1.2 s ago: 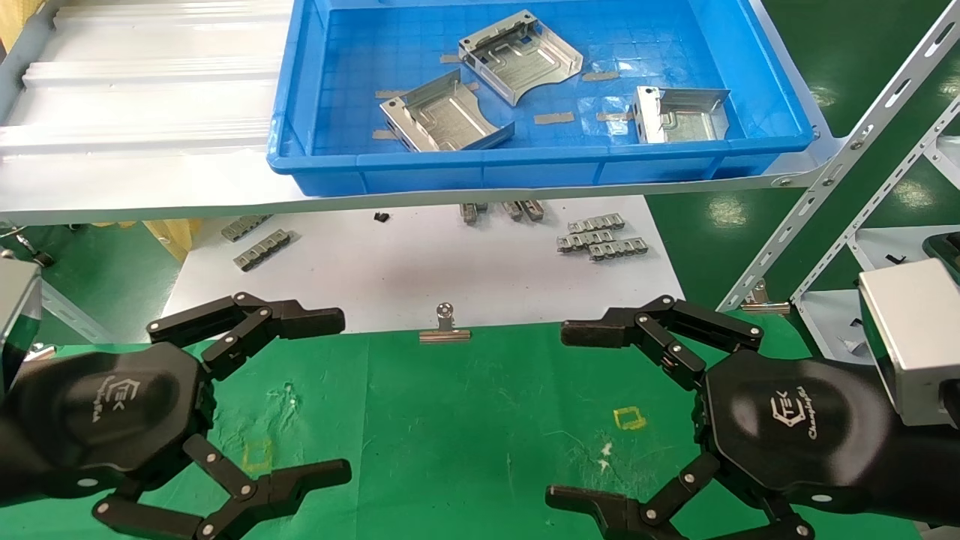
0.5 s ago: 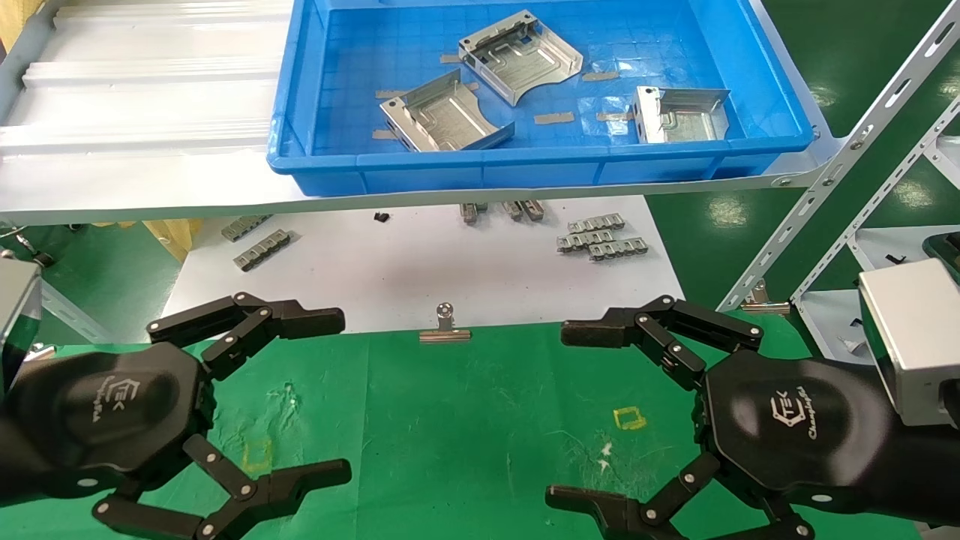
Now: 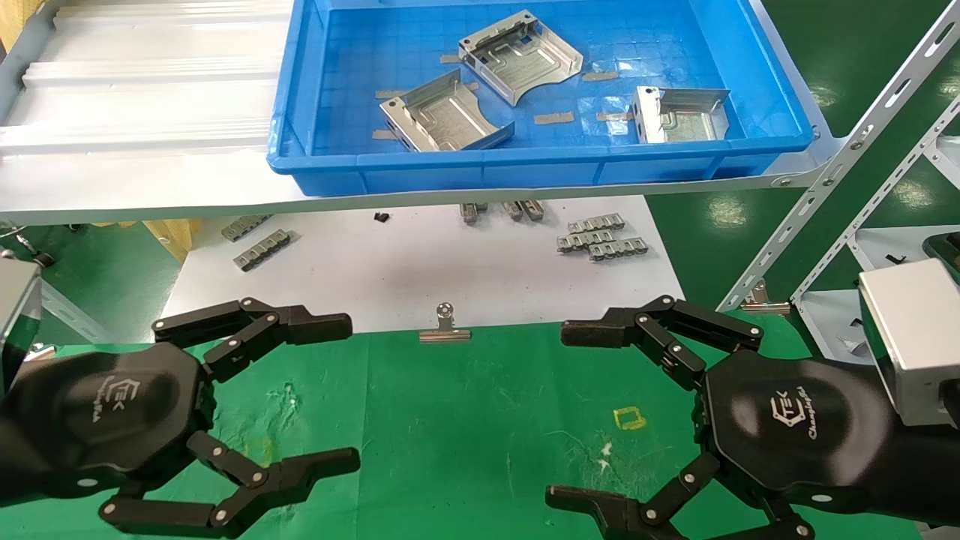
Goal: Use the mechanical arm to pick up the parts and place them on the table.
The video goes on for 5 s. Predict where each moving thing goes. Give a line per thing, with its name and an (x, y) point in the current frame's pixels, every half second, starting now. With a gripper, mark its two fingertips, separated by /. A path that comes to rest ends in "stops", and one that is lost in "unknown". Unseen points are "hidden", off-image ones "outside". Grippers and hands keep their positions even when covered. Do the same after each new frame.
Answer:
silver sheet-metal bracket: (521, 56) (521, 56) (521, 56) (522, 55) (524, 55) (525, 57) (523, 58) (518, 44) (555, 135) (592, 226) (632, 332)
robot's left gripper: (351, 458)/(354, 330) (366, 431)/(366, 347) (374, 400)/(374, 373) (375, 390)/(375, 382) (375, 389)/(375, 383) (375, 389)/(375, 383) (375, 389)/(375, 383) (375, 389)/(375, 383) (375, 390)/(375, 382) (373, 406)/(373, 367) (362, 439)/(363, 342)
robot's right gripper: (566, 515)/(568, 377) (566, 511)/(569, 374) (525, 243)/(562, 175) (489, 86)/(537, 47) (492, 94)/(538, 56) (479, 98)/(513, 71) (484, 93)/(499, 82) (481, 71)/(485, 68) (487, 34)/(489, 31) (546, 204)/(546, 199) (635, 406)/(635, 401)

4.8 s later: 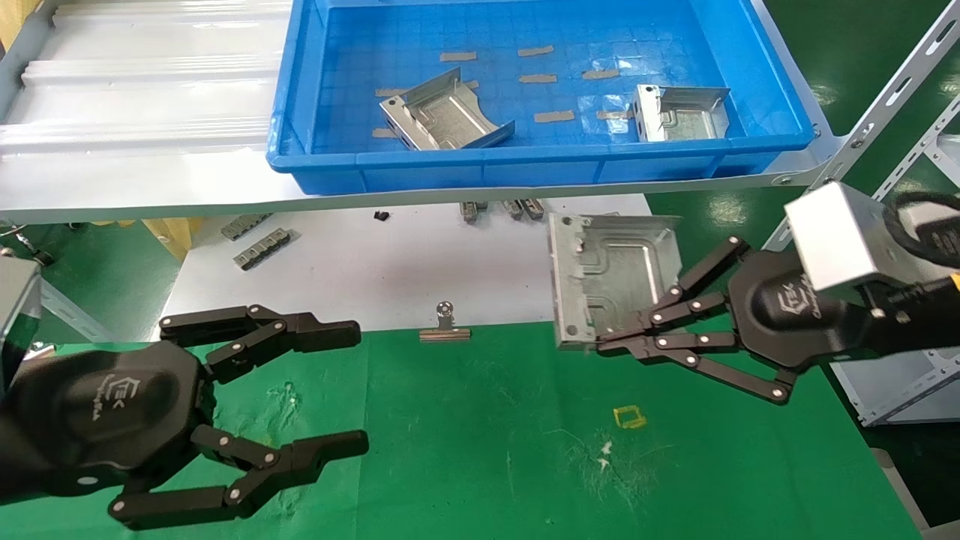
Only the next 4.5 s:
silver sheet-metal bracket: (615, 280) (657, 409) (648, 407) (644, 407) (640, 408) stops
robot's left gripper: (368, 425)/(368, 352) (353, 455)/(355, 331) (346, 466)/(349, 325) stops
robot's right gripper: (606, 342)/(605, 337) (668, 481)/(667, 476) (658, 472)/(656, 468) (645, 456)/(644, 453) (623, 433)/(621, 417) (584, 349)/(593, 311) (575, 368)/(587, 311) (551, 392)/(562, 322) (545, 417)/(554, 333) (555, 462)/(560, 351)

